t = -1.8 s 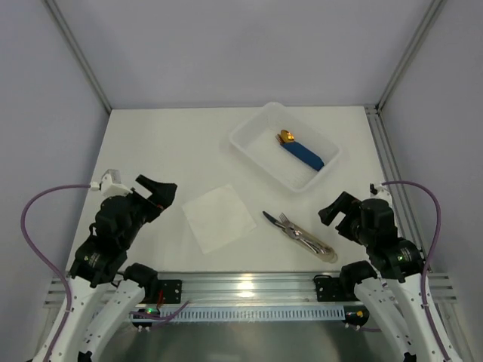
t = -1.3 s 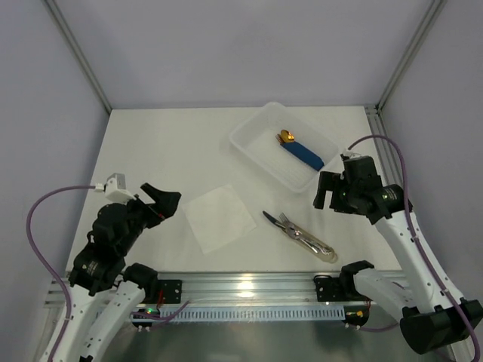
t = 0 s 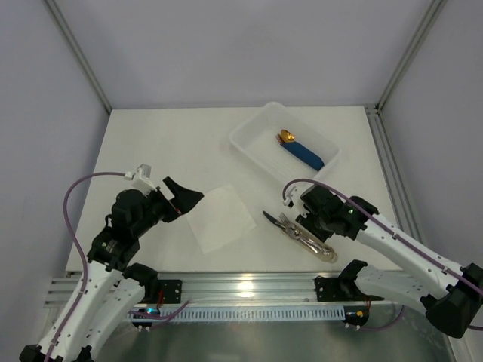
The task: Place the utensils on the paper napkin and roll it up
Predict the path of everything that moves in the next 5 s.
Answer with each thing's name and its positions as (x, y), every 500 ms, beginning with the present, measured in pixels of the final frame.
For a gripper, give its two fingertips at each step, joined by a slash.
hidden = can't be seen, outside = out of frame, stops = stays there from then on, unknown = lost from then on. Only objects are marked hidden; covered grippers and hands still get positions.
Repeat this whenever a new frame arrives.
beige oblong utensil tray: (310, 243) (310, 243) (310, 243) (310, 243) (310, 243) (310, 243) (310, 243) (310, 243) (310, 242) (308, 241) (303, 236)
robot's left gripper: (186, 203)/(202, 194) (188, 204)/(204, 194) (189, 204)/(205, 194) (189, 206)/(205, 196) (190, 208)/(204, 198) (192, 212)/(207, 202) stops
robot's right gripper: (318, 232)/(324, 223) (307, 236)/(311, 228) (304, 228)/(308, 219) (303, 225)/(308, 213) (297, 220)/(303, 210) (299, 221)/(302, 215) (295, 225)/(298, 220) (295, 228)/(297, 223) (295, 227)/(297, 224) (290, 224)/(290, 223) (283, 220)/(284, 219)

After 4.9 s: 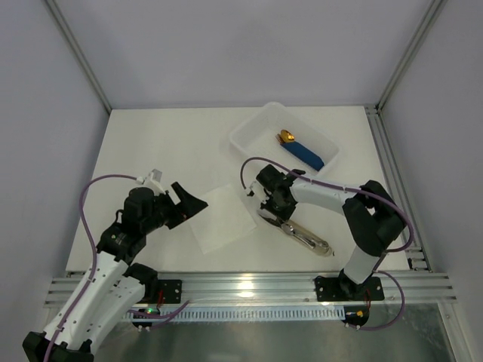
silver spoon: (300, 235) (294, 229) (288, 223) (285, 219) (285, 219) (285, 219) (284, 218) (284, 217) (273, 204) (249, 205) (226, 209)
silver fork: (300, 228) (294, 224) (288, 219) (285, 216) (285, 216) (285, 216) (284, 216) (283, 216) stops
silver table knife: (285, 228) (279, 223) (274, 218) (271, 214) stops
beige oblong utensil tray: (304, 237) (298, 231) (293, 225) (289, 222) stops
robot's left gripper: (191, 213)/(206, 203) (190, 212)/(205, 202) (189, 214)/(205, 204) (188, 212)/(204, 203) (188, 212)/(204, 202) (188, 212)/(204, 202) (187, 212)/(204, 202) (188, 212)/(204, 202) (181, 213)/(198, 202) (141, 217)/(160, 199) (134, 217)/(154, 199)
robot's right gripper: (284, 220)/(285, 219) (273, 209)/(273, 209) (268, 196)/(271, 192) (291, 215)/(294, 210) (291, 222)/(295, 217) (290, 224)/(293, 220) (289, 224)/(291, 222) (289, 222)/(289, 222) (280, 204)/(280, 204) (236, 202)/(236, 202) (222, 210)/(222, 210)

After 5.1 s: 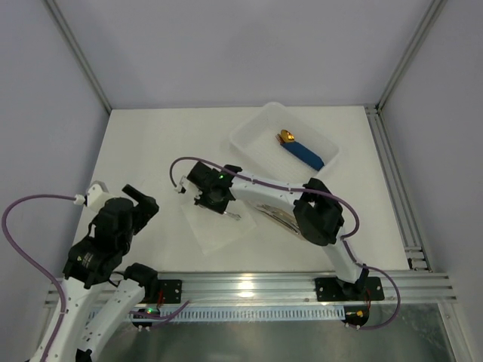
robot's left gripper: (133, 217)/(153, 198) (132, 216)/(151, 197) (132, 216)/(151, 197) (132, 216)/(151, 198) (133, 216)/(152, 198) (133, 217)/(152, 198) (137, 216)/(156, 198) (141, 214)/(161, 197) stops
robot's right gripper: (219, 209)/(219, 209) (219, 208)/(219, 208) (218, 208)/(218, 208) (218, 208)/(218, 208) (218, 209)/(219, 208) (217, 208)/(218, 205) (251, 203)/(253, 200) (285, 216)/(287, 213) (285, 216)/(287, 213) (285, 218)/(287, 216) (286, 219)/(286, 219)

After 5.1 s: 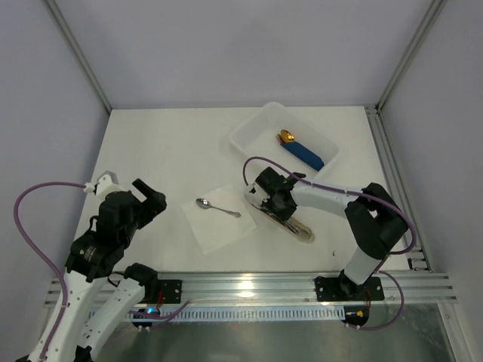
silver fork: (278, 216) (244, 211) (221, 210) (216, 215) (210, 219) stops
robot's left gripper: (142, 210)/(163, 195) (142, 211)/(163, 195) (126, 214)/(144, 196) (122, 217)/(140, 199) (121, 217)/(139, 200) (121, 217)/(139, 200) (121, 217)/(139, 200) (121, 217)/(139, 200) (121, 217)/(139, 200) (125, 214)/(144, 197) (125, 213)/(144, 196)
robot's right gripper: (285, 218)/(286, 218) (258, 204)/(258, 204) (213, 213)/(214, 213) (210, 219)/(210, 218) (212, 218)/(213, 218) (212, 218)/(213, 218) (212, 219)/(213, 218) (212, 220)/(213, 218) (230, 208)/(231, 205) (280, 214)/(282, 211) (279, 216)/(282, 213)

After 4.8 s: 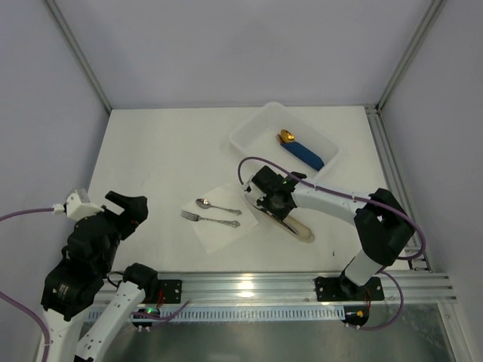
silver table knife: (271, 215) (270, 214) (269, 213) (269, 211) (221, 187) (203, 208) (206, 211) (208, 213) stops
robot's right gripper: (281, 216)/(283, 212) (277, 218)/(280, 214) (275, 220)/(277, 216) (275, 216)/(276, 214) (225, 191)/(226, 189) (211, 211)/(211, 208) (216, 216)/(216, 214) stops

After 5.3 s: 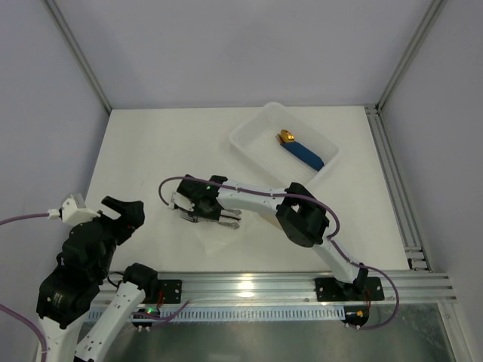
robot's left gripper: (121, 218)/(141, 201) (131, 217)/(151, 202) (169, 223)/(189, 209) (186, 228)/(197, 218) (195, 223)/(199, 219) (203, 223)/(206, 221) (191, 220)/(194, 218) (194, 237)/(194, 237) (198, 236)/(198, 236) stops
robot's right gripper: (215, 217)/(216, 211) (223, 202)/(227, 195) (256, 215)/(276, 202) (259, 212)/(272, 209) (264, 221)/(264, 221) (276, 216)/(276, 216) (229, 205)/(243, 194) (226, 215)/(238, 196) (229, 219)/(237, 204) (224, 223)/(232, 207) (225, 225)/(233, 208)

